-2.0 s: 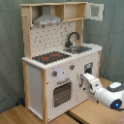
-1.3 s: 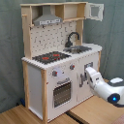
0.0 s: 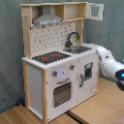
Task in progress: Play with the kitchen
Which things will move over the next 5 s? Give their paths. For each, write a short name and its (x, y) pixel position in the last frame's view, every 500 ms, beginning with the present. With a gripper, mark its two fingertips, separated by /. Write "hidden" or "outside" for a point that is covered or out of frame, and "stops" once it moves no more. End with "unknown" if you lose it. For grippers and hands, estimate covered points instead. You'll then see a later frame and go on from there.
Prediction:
gripper: (95, 54)/(98, 64) (100, 48)/(103, 58) (105, 40)/(109, 51) (110, 32)/(114, 42) (115, 23)/(119, 34) (122, 13)/outside outside outside outside outside outside

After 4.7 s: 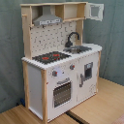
gripper: outside outside outside outside outside outside outside outside (122, 7)/(122, 7) (116, 5)/(116, 5) (110, 4)/(110, 4)

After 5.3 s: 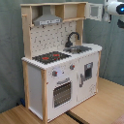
white toy microwave door: (94, 12) (89, 12) (85, 12) (82, 12) (79, 12) (76, 12) (75, 11) stops
gripper: (104, 6)/(104, 6) (95, 12)/(95, 12) (88, 14)/(88, 14) (83, 13)/(83, 13) (78, 11)/(78, 11) (73, 10)/(73, 10) (70, 8)/(70, 8) (71, 8)/(71, 8) (71, 3)/(73, 14) (73, 6)/(75, 18) (73, 15)/(76, 26)

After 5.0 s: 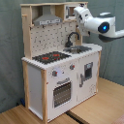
gripper: (73, 15)/(76, 26) (73, 23)/(77, 33) (74, 29)/(79, 37) (75, 34)/(81, 42) (77, 43)/(83, 49) (76, 52)/(83, 57) (75, 59)/(81, 62) (72, 63)/(78, 65) (70, 65)/(75, 67) (67, 67)/(73, 69) (66, 68)/(71, 71)

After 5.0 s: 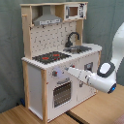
gripper: (66, 68)/(71, 71) (66, 70)/(70, 73) (67, 71)/(70, 74) (68, 73)/(71, 78) (68, 74)/(71, 81) (69, 77)/(71, 84) (71, 79)/(72, 87) (73, 80)/(73, 89) (75, 80)/(75, 89) (78, 80)/(76, 89) (78, 79)/(76, 88)

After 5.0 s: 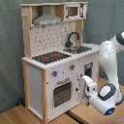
gripper: (78, 79)/(76, 88) (77, 75)/(76, 85) (76, 74)/(76, 83) (76, 73)/(77, 82) (74, 73)/(76, 81) (72, 72)/(76, 79) (71, 73)/(76, 79) (70, 73)/(76, 77) (68, 73)/(76, 76) (66, 73)/(74, 75) (64, 73)/(73, 73)

